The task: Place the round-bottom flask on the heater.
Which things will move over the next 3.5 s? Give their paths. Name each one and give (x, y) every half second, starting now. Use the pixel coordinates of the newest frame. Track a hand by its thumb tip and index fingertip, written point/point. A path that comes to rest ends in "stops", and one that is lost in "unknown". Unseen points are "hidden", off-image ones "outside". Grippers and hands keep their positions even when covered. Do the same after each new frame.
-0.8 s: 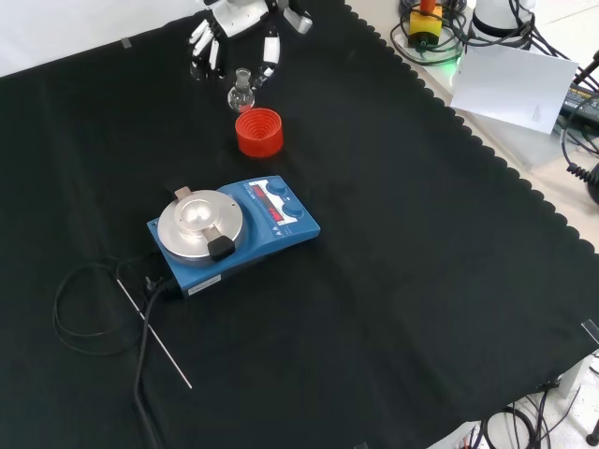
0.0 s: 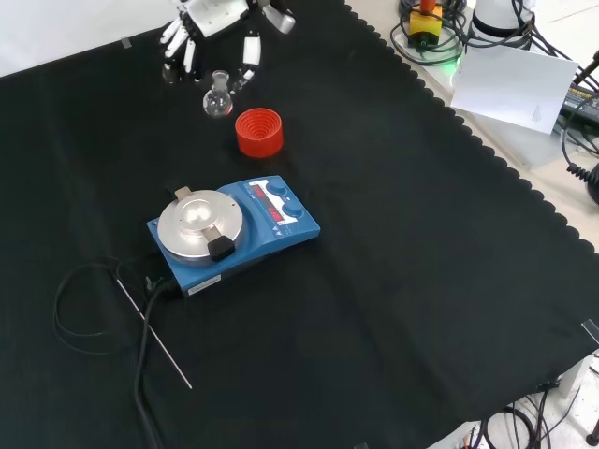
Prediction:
round-bottom glass flask: (218, 96) (204, 128) (194, 159) (198, 186) (200, 197) (199, 200) (198, 203) (198, 206)
five-fingered robot hand: (233, 89)/(202, 81) (220, 120)/(188, 116) (209, 151)/(177, 149) (213, 178)/(180, 178) (216, 187)/(183, 189) (215, 189)/(182, 192) (215, 190)/(174, 196) (214, 191)/(165, 200)

